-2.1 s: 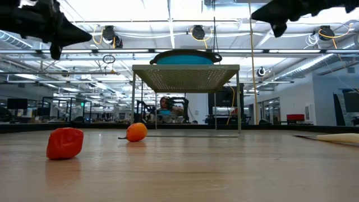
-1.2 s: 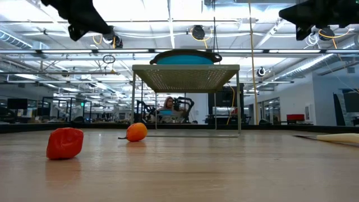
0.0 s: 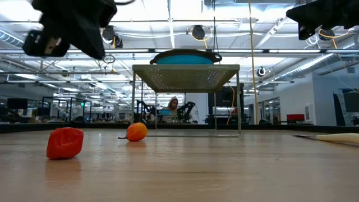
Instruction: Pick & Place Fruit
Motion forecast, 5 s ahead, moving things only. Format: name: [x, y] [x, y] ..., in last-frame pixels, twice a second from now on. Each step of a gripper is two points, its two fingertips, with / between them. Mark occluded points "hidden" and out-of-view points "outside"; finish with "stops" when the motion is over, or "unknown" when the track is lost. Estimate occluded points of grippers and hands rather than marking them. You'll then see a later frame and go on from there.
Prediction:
orange pepper: [136, 132] [136, 132] [136, 132] [136, 132] [136, 132] [136, 132] [136, 132] [136, 132] [131, 127] [145, 64] [162, 13]
robot's left gripper: [102, 60]/[103, 58] [136, 94]/[137, 93] [140, 106]/[141, 105] [138, 108]/[146, 102] [129, 113]/[151, 99] [127, 128]/[147, 119] [133, 141]/[152, 135] [131, 144]/[141, 141] [130, 137]/[138, 135] [148, 73]/[156, 63] [166, 20]/[172, 7]

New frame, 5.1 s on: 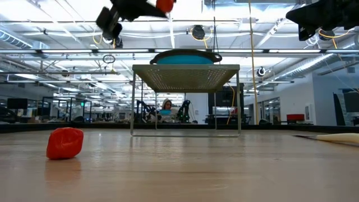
orange pepper: [165, 4] hidden hidden hidden hidden [172, 28] [173, 28] hidden hidden hidden hidden
robot's left gripper: [168, 12]/outside outside outside outside [175, 19]/[179, 12] [173, 28]/[177, 24] [177, 36]/[181, 34] [181, 54]/[185, 52] [177, 57]/[182, 55] [176, 55]/[184, 50] [173, 28]/[180, 19]
robot's right gripper: [287, 17]/[287, 17] [287, 18]/[287, 18] [287, 18]/[287, 18] [287, 18]/[287, 18] [287, 18]/[287, 18] [281, 27]/[281, 27] stops

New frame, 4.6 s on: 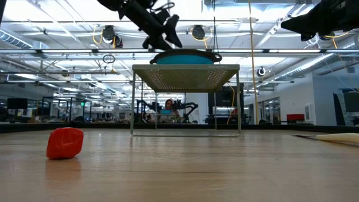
red pepper: [65, 143] [65, 143] [65, 143] [65, 143] [65, 143] [65, 143] [65, 143] [65, 143] [64, 143] [59, 142] [79, 115]
robot's left gripper: [175, 50]/[183, 45] [173, 24]/[180, 14] [176, 11]/outside outside [153, 24]/outside [109, 96]/[139, 73] [75, 106]/[101, 93] [45, 145]/[70, 143] [40, 161]/[65, 162] [46, 161]/[56, 162] [50, 149]/[57, 150]
robot's right gripper: [281, 27]/[281, 27] [281, 27]/[281, 27] [288, 20]/[288, 20] [284, 29]/[284, 29] [280, 45]/[280, 45] [274, 52]/[274, 52] [274, 54]/[274, 54] [274, 56]/[274, 56] stops

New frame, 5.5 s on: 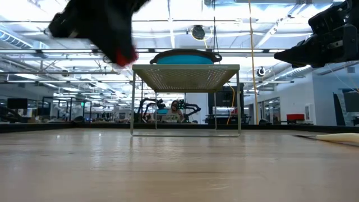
red pepper: [126, 56] hidden hidden [190, 9] [187, 27] [185, 38] hidden hidden hidden hidden hidden
robot's left gripper: [121, 67]/[127, 62] outside [181, 3]/[184, 1] [193, 14]/[196, 12] [192, 34]/[195, 32] [186, 46]/[188, 44] [181, 52]/[184, 49] [180, 51]/[186, 47] [173, 35]/[178, 29] [165, 24]/[169, 17] [166, 31]/[169, 23]

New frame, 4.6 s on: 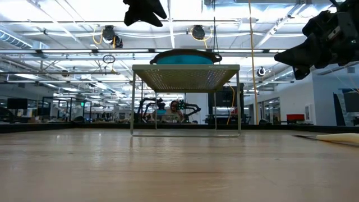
robot's left gripper: [162, 26]/[166, 18] [161, 35]/[163, 26] [121, 40]/[120, 31] [98, 45]/[96, 36] [93, 56]/[90, 47] [94, 52]/[90, 44] [89, 34]/[84, 26] [87, 27]/[81, 18] [85, 17]/[77, 7] [85, 14]/[77, 4] [88, 25]/[80, 15]
robot's right gripper: [275, 59]/[275, 59] [275, 59]/[275, 59] [272, 64]/[272, 64] [268, 60]/[268, 60] [266, 44]/[266, 44] [263, 34]/[263, 34] [298, 45]/[298, 45] [323, 62]/[323, 62] [324, 64]/[325, 65] [321, 63]/[330, 67] [320, 76]/[337, 83]

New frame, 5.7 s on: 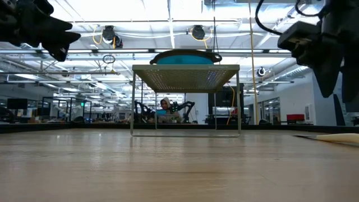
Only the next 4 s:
robot's left gripper: [79, 36]/[71, 27] [78, 41]/[69, 32] [77, 42]/[69, 33] [79, 47]/[72, 38] [78, 49]/[71, 40] stops
robot's right gripper: [327, 97]/[345, 101] [327, 113]/[346, 117] [328, 113]/[345, 118] [326, 113]/[344, 118] [324, 111]/[343, 116] [330, 120]/[349, 122] [338, 126]/[358, 127] [341, 133]/outside [351, 141]/outside

